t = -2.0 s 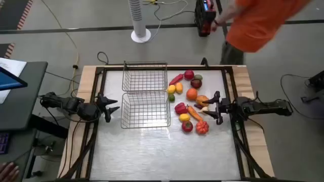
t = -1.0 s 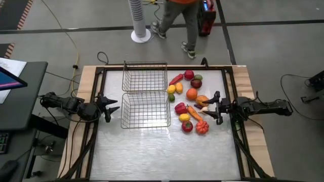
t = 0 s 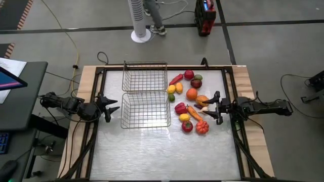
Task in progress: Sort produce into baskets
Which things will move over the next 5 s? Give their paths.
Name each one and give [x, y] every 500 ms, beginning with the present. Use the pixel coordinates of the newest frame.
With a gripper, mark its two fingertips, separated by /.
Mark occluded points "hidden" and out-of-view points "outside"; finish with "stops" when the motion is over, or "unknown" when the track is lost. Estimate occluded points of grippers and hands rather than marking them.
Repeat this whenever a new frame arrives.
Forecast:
robot's left gripper: [118, 102]/[120, 107] [117, 102]/[119, 104] [109, 88]/[113, 90] [109, 84]/[110, 83] [105, 79]/[106, 79] [101, 77]/[101, 75] [102, 77]/[102, 76] [107, 79]/[105, 78] [116, 80]/[116, 82] [116, 75]/[117, 78] [113, 73]/[115, 76]
robot's right gripper: [202, 111]/[202, 102] [202, 111]/[202, 102] [202, 111]/[202, 101] [213, 98]/[211, 90] [216, 89]/[213, 85] [219, 85]/[216, 81] [217, 86]/[214, 83] [210, 89]/[208, 87] [201, 92]/[203, 87] [191, 102]/[195, 96] [183, 112]/[187, 103]

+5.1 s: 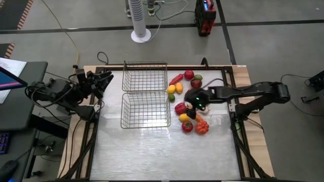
red bell pepper: [181, 109] [182, 109] [185, 111] [184, 108] [175, 109] [166, 111] [156, 113] [145, 117] [138, 119] stops
yellow lemon: [184, 117] [185, 119] [187, 124] [185, 121] [185, 121] [185, 121] [185, 121] [185, 121] [185, 120] [185, 119] [184, 116]
red tomato: [187, 126] [188, 128] [190, 134] stops
robot's right gripper: [182, 111]/[185, 100] [180, 114]/[180, 103] [183, 117]/[183, 107] [181, 110]/[183, 101] [169, 99]/[173, 92] [157, 105]/[160, 97] [159, 106]/[162, 96] [177, 120]/[180, 110] [185, 125]/[187, 115] [185, 124]/[187, 116] [184, 121]/[186, 115]

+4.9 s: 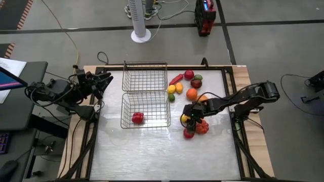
yellow lemon: [185, 118] [179, 109] [170, 94] [161, 79] stops
green lime: [172, 98] [172, 98] [172, 98] [172, 98] [172, 98] [172, 98] [172, 98] [172, 93] [171, 79] [163, 75] [160, 83]
robot's right gripper: [185, 122]/[187, 116] [179, 112]/[181, 106] [172, 93]/[176, 88] [159, 79]/[164, 75] [161, 84]/[167, 76] [173, 100]/[177, 93] [169, 100]/[173, 93] [171, 103]/[174, 98] [170, 82]/[176, 77] [155, 76]/[160, 72] [153, 79]/[157, 73]

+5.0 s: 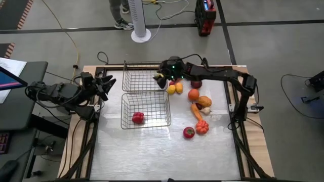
small yellow-orange mango: [179, 88] [179, 88] [179, 88] [180, 88] [180, 87] [175, 81] [165, 72] [152, 77] [138, 88] [135, 87] [135, 89]
robot's right gripper: [153, 79]/[157, 73] [166, 82]/[172, 74] [173, 87]/[179, 81] [177, 90]/[183, 84] [179, 90]/[183, 86] [174, 82]/[178, 77] [162, 69]/[167, 64] [156, 73]/[162, 67] [160, 76]/[166, 69] [171, 87]/[176, 80] [169, 90]/[174, 83]

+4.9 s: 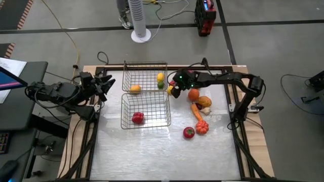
yellow lemon: [171, 89] [171, 90] [171, 90] [173, 79] [170, 73] [157, 75] [143, 78] stops
robot's right gripper: [170, 91]/[176, 85] [167, 92]/[172, 84] [169, 94]/[173, 88] [176, 91]/[180, 85] [163, 73]/[168, 68] [156, 81]/[162, 73] [181, 83]/[187, 76] [193, 93]/[200, 86] [192, 95]/[200, 88] [191, 97]/[200, 91] [186, 99]/[195, 93]

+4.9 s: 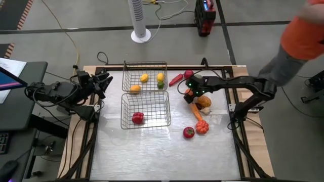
round orange: [191, 94] [180, 87] [165, 79] [157, 76] [155, 75] [151, 74] [149, 73] [150, 73] stops
robot's left gripper: [110, 74]/[113, 77] [110, 74]/[113, 77] [109, 74]/[113, 76] [110, 74]/[113, 76] [110, 74]/[113, 77] [118, 73]/[122, 74] [135, 71]/[138, 72] [146, 69]/[149, 70] [145, 73]/[149, 76] [137, 67]/[142, 70] [134, 68]/[138, 70]
robot's right gripper: [187, 99]/[196, 93] [181, 95]/[189, 89] [159, 82]/[166, 76] [154, 79]/[161, 71] [156, 79]/[163, 70] [149, 80]/[154, 67] [149, 79]/[154, 66] [149, 80]/[153, 67] [150, 82]/[154, 69] [148, 78]/[153, 65] [157, 80]/[162, 68]

